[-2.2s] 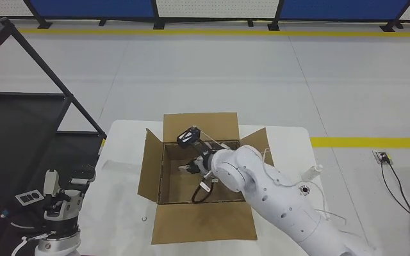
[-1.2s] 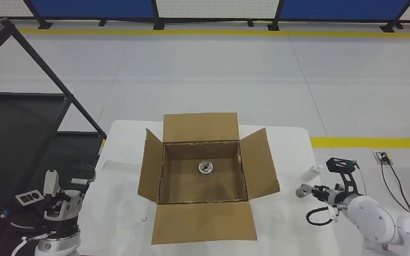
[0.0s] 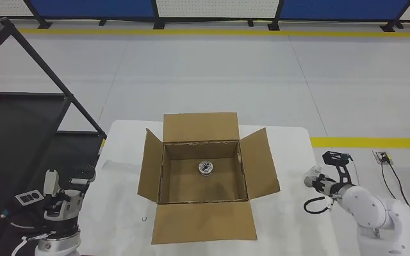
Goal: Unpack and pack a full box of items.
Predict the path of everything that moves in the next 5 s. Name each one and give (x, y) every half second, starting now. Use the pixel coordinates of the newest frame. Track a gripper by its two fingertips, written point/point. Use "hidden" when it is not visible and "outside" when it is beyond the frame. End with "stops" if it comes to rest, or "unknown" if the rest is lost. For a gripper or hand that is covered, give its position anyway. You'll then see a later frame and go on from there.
small metal cylinder: (309, 181) (268, 168) (240, 167) (219, 175) (217, 177) stops
robot's right gripper: (310, 179)/(317, 180) (284, 157)/(292, 153) (214, 169)/(220, 163) (212, 175)/(217, 170) (210, 180)/(220, 171) (204, 173)/(217, 160) (239, 148)/(281, 131) (308, 150)/(348, 157) (302, 167)/(337, 174) (316, 163)/(322, 164) (316, 159)/(319, 160)

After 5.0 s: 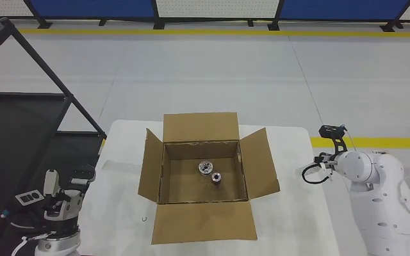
brown cardboard box: (206, 179) (206, 179) (206, 179) (206, 179) (206, 179) (206, 179) (204, 179) (202, 178) (196, 178) (190, 177) (186, 177)
small metal cylinder: (217, 178) (217, 178) (217, 178) (217, 178) (217, 178) (217, 178) (217, 177) (216, 177) (212, 178) (208, 178) (206, 178)
white plastic bottle: (307, 170) (279, 173) (271, 186) hidden hidden hidden hidden hidden hidden hidden (245, 187)
round metal flange with holes: (206, 168) (206, 168) (206, 168) (206, 168) (206, 168) (206, 168) (205, 168) (204, 168) (201, 167) (198, 167) (197, 166)
robot's left gripper: (86, 166)/(49, 173) (86, 166)/(49, 173) (86, 166)/(49, 173) (86, 166)/(49, 173) (95, 166)/(60, 171) (96, 169)/(63, 174) (93, 170)/(59, 175) (91, 168)/(57, 173) (93, 168)/(59, 172) (93, 168)/(59, 172) (113, 163)/(87, 163)
robot's right gripper: (316, 159)/(319, 160) (314, 155)/(314, 155) (290, 171)/(304, 169) (266, 183)/(277, 172) (262, 213)/(276, 189) (251, 200)/(266, 179) (242, 206)/(253, 181) (240, 211)/(255, 184) (230, 215)/(242, 188) (226, 217)/(239, 186) (249, 211)/(271, 181)

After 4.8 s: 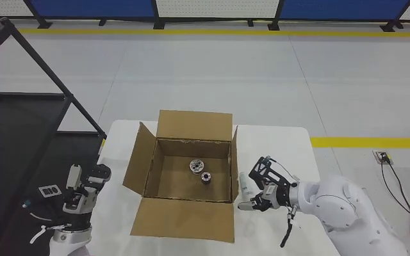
white plastic bottle: (245, 187) (246, 187) (245, 187) (244, 187) (247, 184) (255, 175) (257, 165) (234, 172) (213, 179) (185, 165) (180, 168)
robot's left gripper: (103, 166)/(73, 167) (116, 161)/(90, 162) (107, 156)/(79, 155) (104, 158)/(77, 156) (104, 160)/(77, 160) (103, 163)/(74, 164) (84, 171)/(44, 181) (66, 189)/(16, 205) (69, 191)/(21, 207) (60, 197)/(6, 217) (50, 201)/outside
robot's right gripper: (239, 210)/(257, 180) (251, 210)/(273, 181) (241, 196)/(267, 175) (237, 192)/(263, 177) (238, 192)/(259, 179) (250, 178)/(255, 175) (267, 159)/(274, 156) (220, 182)/(226, 174) (213, 188)/(219, 179) (173, 167)/(177, 160) (178, 173)/(182, 167)

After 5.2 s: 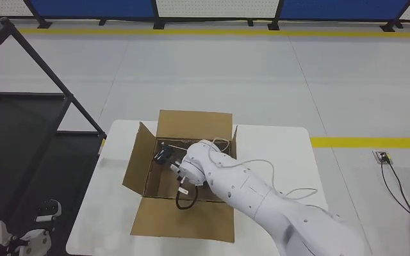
white plastic bottle: (183, 173) (183, 179) (184, 182) (184, 182) hidden hidden (184, 182) stops
robot's left gripper: (50, 201)/outside (50, 201)/outside (50, 201)/outside (50, 201)/outside (57, 203)/(3, 222) (74, 183)/(30, 195) (125, 171)/(116, 169) (159, 172)/(163, 168) (157, 168)/(161, 163) (166, 171)/(177, 161) (167, 172)/(178, 160)
robot's right gripper: (182, 176)/(186, 171) (175, 185)/(187, 168) (161, 181)/(173, 161) (139, 176)/(155, 146) (148, 204)/(175, 152) (165, 185)/(197, 139) (246, 168)/(258, 148) (220, 160)/(229, 149) (218, 158)/(229, 150) (195, 154)/(214, 154) (192, 161)/(215, 156)

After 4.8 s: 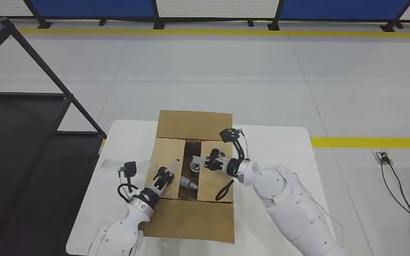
robot's left gripper: (167, 171)/(177, 160) (167, 172)/(179, 160) (147, 171)/(147, 169) (110, 197)/(101, 200) (119, 206)/(116, 204) (135, 234)/(137, 237) (145, 228)/(143, 235) (140, 199)/(136, 208) (140, 174)/(143, 171) (143, 163)/(151, 157) (152, 153)/(168, 148)
robot's right gripper: (192, 160)/(214, 155) (191, 160)/(215, 155) (206, 134)/(225, 135) (221, 116)/(236, 123) (225, 112)/(242, 123) (218, 118)/(235, 131) (218, 113)/(230, 125) (216, 112)/(225, 120) (205, 125)/(217, 129) (196, 127)/(214, 134) (190, 137)/(212, 150)

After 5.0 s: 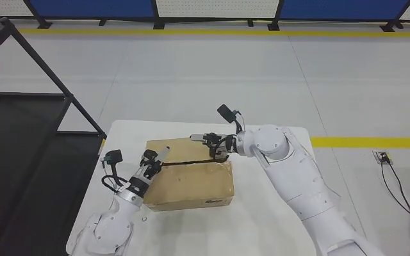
clear tape strip: (123, 167) (123, 167) (123, 167) (123, 167) (123, 167) (123, 167) (123, 167) (123, 165) (122, 161) (118, 157) (113, 157)
robot's left gripper: (152, 153)/(168, 148) (156, 151)/(176, 147) (155, 149)/(174, 144) (97, 157)/(93, 142) (92, 170)/(87, 154) (117, 184)/(122, 164) (131, 173)/(132, 150) (126, 163)/(114, 142) (113, 156)/(95, 137) (100, 149)/(76, 133) (90, 146)/(61, 138)
robot's right gripper: (190, 137)/(212, 150) (188, 141)/(207, 155) (197, 142)/(212, 159) (202, 148)/(214, 162) (201, 148)/(214, 163) (202, 151)/(214, 163) (203, 155)/(215, 166) (203, 155)/(215, 166) (202, 154)/(214, 165) (203, 154)/(215, 165) (203, 149)/(214, 162)

